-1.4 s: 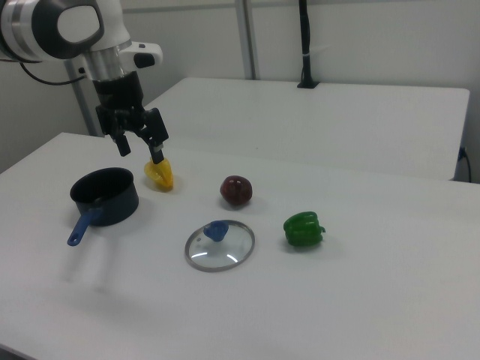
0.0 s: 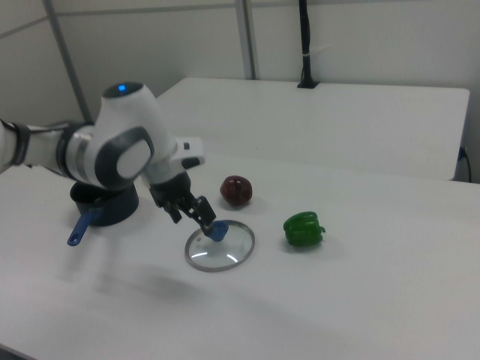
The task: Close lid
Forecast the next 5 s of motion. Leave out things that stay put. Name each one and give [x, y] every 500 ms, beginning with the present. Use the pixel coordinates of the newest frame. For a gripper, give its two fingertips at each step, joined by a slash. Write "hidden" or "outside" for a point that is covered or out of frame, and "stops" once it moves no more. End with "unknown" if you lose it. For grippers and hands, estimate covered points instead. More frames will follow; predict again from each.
glass lid with blue knob: [220, 245] [220, 245] [220, 245] [221, 245] [222, 245] [214, 238] [186, 213] [158, 189] [139, 187] [120, 186] [102, 184]
gripper: [208, 231]/[179, 220] [230, 238]/[202, 227] [232, 241]/[205, 231] [230, 234]/[209, 226] [230, 235]/[210, 227] [229, 235]/[211, 228] [221, 218]/[204, 211] [163, 179]/[147, 173] [118, 158]/[102, 154] [111, 167]/[96, 165] [106, 173]/[91, 170]

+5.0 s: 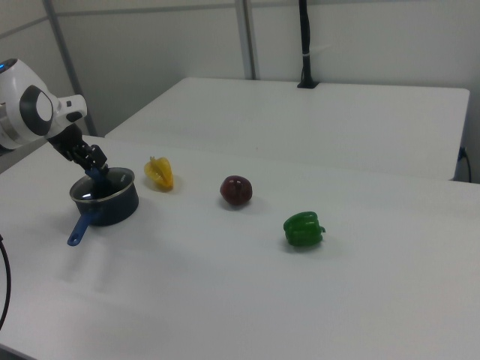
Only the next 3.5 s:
gripper: [106, 173]/[91, 170] [105, 166]/[90, 162] [105, 170]/[90, 167] [103, 172]/[88, 169] [104, 173]/[88, 170] [107, 163]/[85, 158] [145, 156]/[118, 152] [175, 164]/[144, 160]

